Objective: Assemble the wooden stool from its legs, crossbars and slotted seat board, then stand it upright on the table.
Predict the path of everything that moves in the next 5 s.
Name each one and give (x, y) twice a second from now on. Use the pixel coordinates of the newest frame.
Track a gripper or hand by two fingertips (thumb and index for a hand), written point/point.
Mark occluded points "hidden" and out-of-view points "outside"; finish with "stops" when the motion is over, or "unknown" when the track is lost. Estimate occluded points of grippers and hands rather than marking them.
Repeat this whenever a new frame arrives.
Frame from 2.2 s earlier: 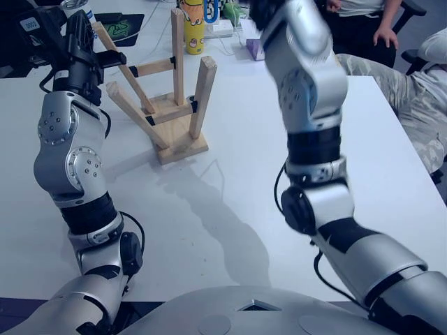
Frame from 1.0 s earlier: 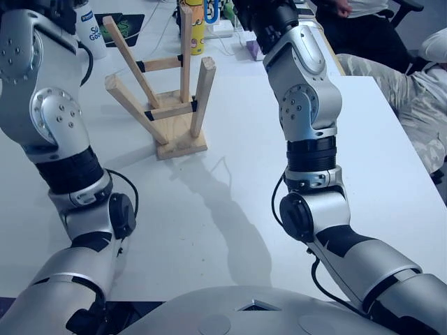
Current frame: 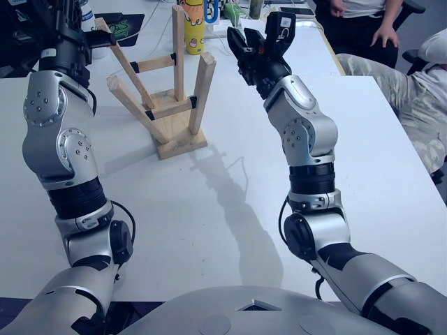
wooden stool: (168, 102) (163, 102) (146, 109) (133, 119) (133, 118) (132, 117) (135, 116) (151, 119) (172, 124) (177, 126) (177, 126)
left gripper: (75, 0)/(64, 0) (61, 11)/(50, 12) (44, 27)/(34, 31) (20, 31)/(12, 35) (3, 55)/(0, 60) (23, 97)/(22, 103) (82, 132)/(79, 136) (113, 134)/(109, 140) (134, 126)/(131, 133) (112, 124)/(107, 128) (119, 164)/(115, 167)
right gripper: (229, 27)/(246, 28) (217, 60)/(226, 52) (168, 87)/(172, 67) (167, 67)/(178, 48) (217, 40)/(231, 26) (202, 76)/(213, 65) (199, 77)/(212, 68) (195, 98)/(205, 85) (191, 126)/(195, 108) (263, 102)/(276, 94) (251, 162)/(253, 156)
human hand on the left: (344, 8)/(339, 15) (337, 6)/(333, 12) (334, 5)/(329, 11) stops
human hand on the right: (372, 45)/(384, 47) (370, 49)/(377, 56) (365, 52)/(369, 58) (362, 54)/(367, 59) stops

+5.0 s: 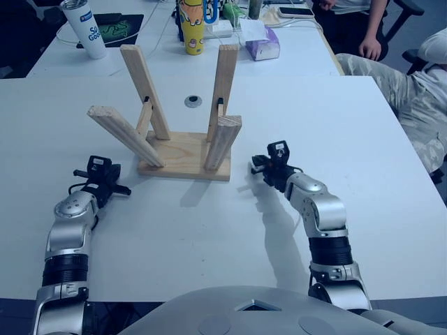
wooden stool: (177, 126) (192, 123) (208, 121) (210, 118) (206, 106) (202, 112) (201, 112) (200, 110) (198, 94) (190, 85) (177, 89)
left gripper: (119, 164)/(115, 167) (146, 162)/(143, 166) (154, 163)/(150, 166) (163, 160)/(159, 164) (154, 135)/(151, 139) (149, 134)/(146, 138) (157, 147)/(154, 151) (161, 153)/(158, 156) (153, 135)/(149, 139) (137, 98)/(132, 102) (119, 57)/(111, 59)
right gripper: (251, 162)/(253, 156) (248, 169)/(249, 163) (256, 167)/(257, 162) (257, 160)/(259, 155) (263, 134)/(264, 128) (259, 126)/(261, 121) (256, 137)/(257, 132) (252, 142)/(254, 137) (252, 128)/(253, 123) (252, 108)/(253, 102) (251, 90)/(252, 84)

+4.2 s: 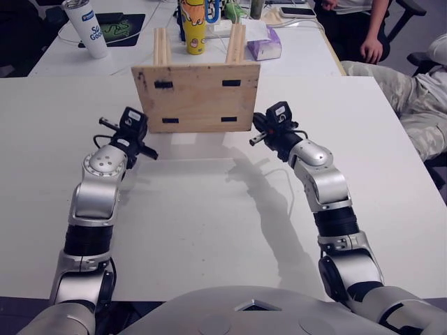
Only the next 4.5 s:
wooden stool: (198, 83) (185, 87) (172, 91) (159, 95) (159, 95) (159, 95) (159, 95) (162, 92) (166, 90) (168, 88)
left gripper: (147, 123)/(144, 127) (129, 82)/(123, 85) (112, 41)/(103, 42) (94, 0)/(82, 0) (112, 116)/(107, 119) (132, 138)/(128, 142) (152, 136)/(147, 140) (158, 127)/(154, 130) (164, 118)/(160, 121) (168, 113)/(164, 116)
right gripper: (252, 119)/(254, 113) (251, 101)/(253, 95) (250, 83)/(252, 77) (249, 65)/(251, 59) (292, 124)/(294, 119) (297, 133)/(299, 128) (291, 128)/(294, 124) stops
human hand on the right: (362, 57)/(369, 62) (364, 54)/(369, 60) (365, 52)/(370, 58) (367, 49)/(371, 56) (367, 50)/(371, 57) (348, 31)/(353, 40) (325, 7)/(331, 19) (321, 8)/(325, 19) (317, 9)/(319, 19) (314, 10)/(316, 20)

